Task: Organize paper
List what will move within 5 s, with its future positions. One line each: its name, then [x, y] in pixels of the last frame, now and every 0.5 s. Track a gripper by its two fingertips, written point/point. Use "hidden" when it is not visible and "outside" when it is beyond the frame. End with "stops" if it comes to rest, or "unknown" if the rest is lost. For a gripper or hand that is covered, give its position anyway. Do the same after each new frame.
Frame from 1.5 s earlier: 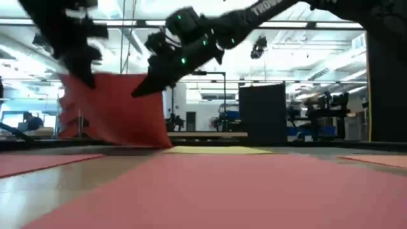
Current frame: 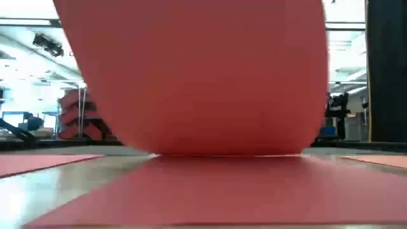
red paper sheet: [202, 67] [214, 118] [227, 169] [229, 179] [229, 179] [229, 180] [232, 184] [233, 187] stops
robot's left gripper: outside outside [106, 40]/[106, 40] [91, 123]/[91, 123] [84, 167]/[84, 167] [94, 173]/[94, 173] [111, 184]/[111, 184] [107, 176]/[107, 176] [124, 151]/[124, 151] [139, 160]/[139, 160] [150, 161]/[150, 161]
robot's right gripper: outside outside outside [382, 152]/[382, 152] [356, 156]/[356, 156] [360, 171]/[360, 171] [358, 170]/[358, 170] [361, 168]/[361, 168] [336, 155]/[336, 155] [309, 155]/[309, 155] [302, 163]/[302, 163]

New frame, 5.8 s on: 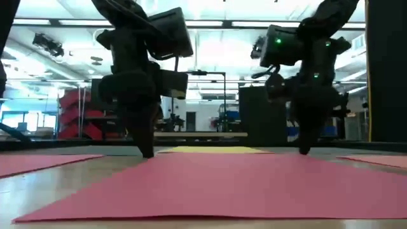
black paper sheet: [109, 151] [109, 151] [109, 151] [109, 151] [109, 151] [109, 151] [109, 151] [108, 148] [105, 142] [109, 138] [112, 135]
robot's left gripper: [147, 160]/[147, 160] [142, 120]/[142, 120] [118, 126]/[118, 126] [109, 128]/[112, 128] [101, 140]/[107, 142] [103, 153]/[109, 153] [109, 153]/[116, 152] stops
robot's right gripper: [301, 154]/[301, 154] [264, 122]/[264, 122] [189, 96]/[190, 97] [146, 133]/[150, 131] [136, 146]/[140, 140] [144, 149]/[148, 140] [138, 156]/[141, 146] [143, 153]/[148, 144] [152, 151]/[156, 138] [147, 138]/[151, 125] [143, 136]/[144, 132]

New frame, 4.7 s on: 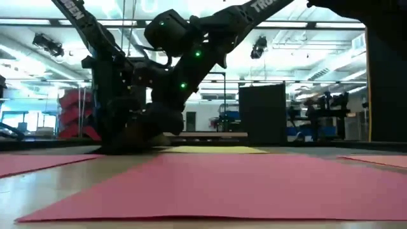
black paper sheet: [113, 137] [111, 134] [109, 132] [107, 130] [106, 130] [106, 130] [106, 130] [116, 115] [126, 101] [136, 87] [153, 81]
robot's left gripper: [108, 154]/[115, 152] [109, 153]/[115, 152] [127, 112]/[133, 111] [111, 71]/[110, 66] [79, 101]/[73, 99] [73, 126]/[67, 130] [73, 135]/[69, 140] [73, 123]/[73, 123] [106, 65]/[106, 65] [118, 47]/[118, 47] [129, 25]/[129, 25]
robot's right gripper: [142, 138]/[145, 127] [143, 135]/[143, 135] [146, 137]/[146, 137] [146, 138]/[146, 138] [144, 138]/[144, 138] [145, 138]/[145, 138] [144, 138]/[144, 138] [149, 121]/[149, 121] [161, 75]/[161, 75] [175, 62]/[175, 62] [185, 50]/[185, 50]

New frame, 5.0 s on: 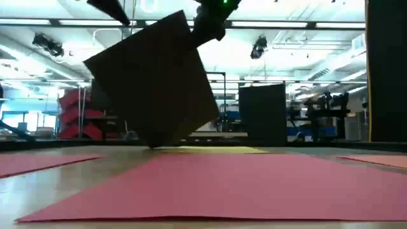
black paper sheet: [153, 81] [182, 73] [192, 73] [193, 73] [219, 72] [246, 70] [272, 69] [285, 90] [298, 112] [312, 134] [297, 142]
robot's left gripper: [129, 25]/[129, 25] [116, 19]/[116, 19] [116, 81]/[120, 80] [138, 88]/[145, 83] [163, 75]/[168, 69] [180, 41]/[180, 41] [225, 29]/[225, 29] [251, 39]/[251, 39] [247, 49]/[247, 49] [248, 76]/[248, 76] [239, 88]/[239, 88]
robot's right gripper: [185, 50]/[185, 50] [198, 34]/[198, 34] [202, 29]/[202, 29] [201, 29]/[201, 29] [202, 28]/[202, 28] [231, 6]/[231, 6] [275, 14]/[275, 14] [298, 27]/[298, 27] [303, 29]/[303, 29] [308, 35]/[309, 35] [303, 57]/[304, 57]

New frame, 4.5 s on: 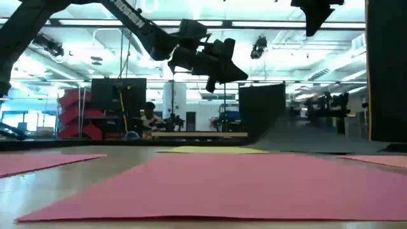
red paper sheet: [233, 189] [233, 189] [233, 189] [235, 188] [237, 187] [238, 186] [245, 188] [247, 194] [221, 196] stops
black paper sheet: [312, 134] [297, 142] [283, 150] [281, 152] [283, 152] stops
robot's left gripper: [248, 76]/[248, 76] [239, 88]/[239, 88] [187, 120]/[187, 120] [177, 130]/[177, 130] [170, 142]/[170, 142] [179, 134]/[179, 134] [185, 132]/[185, 132] [163, 178]/[163, 178] [164, 162]/[164, 162] [181, 114]/[179, 116] [191, 128]/[179, 137]
robot's right gripper: [308, 35]/[309, 35] [303, 57]/[304, 57] [283, 102]/[283, 103] [279, 146]/[280, 147] [289, 145]/[290, 145] [272, 124]/[274, 123] [256, 119]/[259, 118] [257, 118]/[259, 117] [263, 119]/[264, 118] [270, 98]/[270, 98] [283, 95]/[283, 96]

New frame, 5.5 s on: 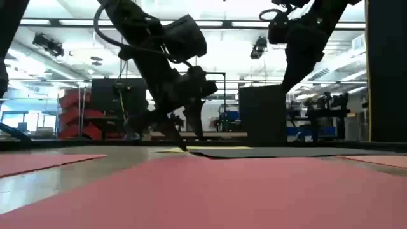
black paper sheet: [285, 152] [285, 152] [291, 152] [295, 152] [301, 152] [307, 152] [308, 151] [308, 151] [308, 151] [317, 151] [324, 151]
robot's left gripper: [201, 141]/[187, 150] [208, 147]/[193, 156] [236, 130]/[225, 142] [215, 139]/[201, 148] [234, 144]/[222, 156] [268, 127]/[261, 139] [234, 108]/[230, 113] [202, 111]/[203, 112] [197, 131]/[198, 133] [194, 134]/[195, 136] [194, 134]/[195, 136]
robot's right gripper: [282, 90]/[282, 92] [278, 91]/[279, 92] [278, 88]/[279, 89] [281, 83]/[281, 85] [281, 80]/[281, 82] [284, 82]/[284, 83] [266, 82]/[269, 85] [238, 134]/[244, 135] [247, 156]/[257, 154] [272, 154]/[273, 149] [313, 151]/[304, 146]

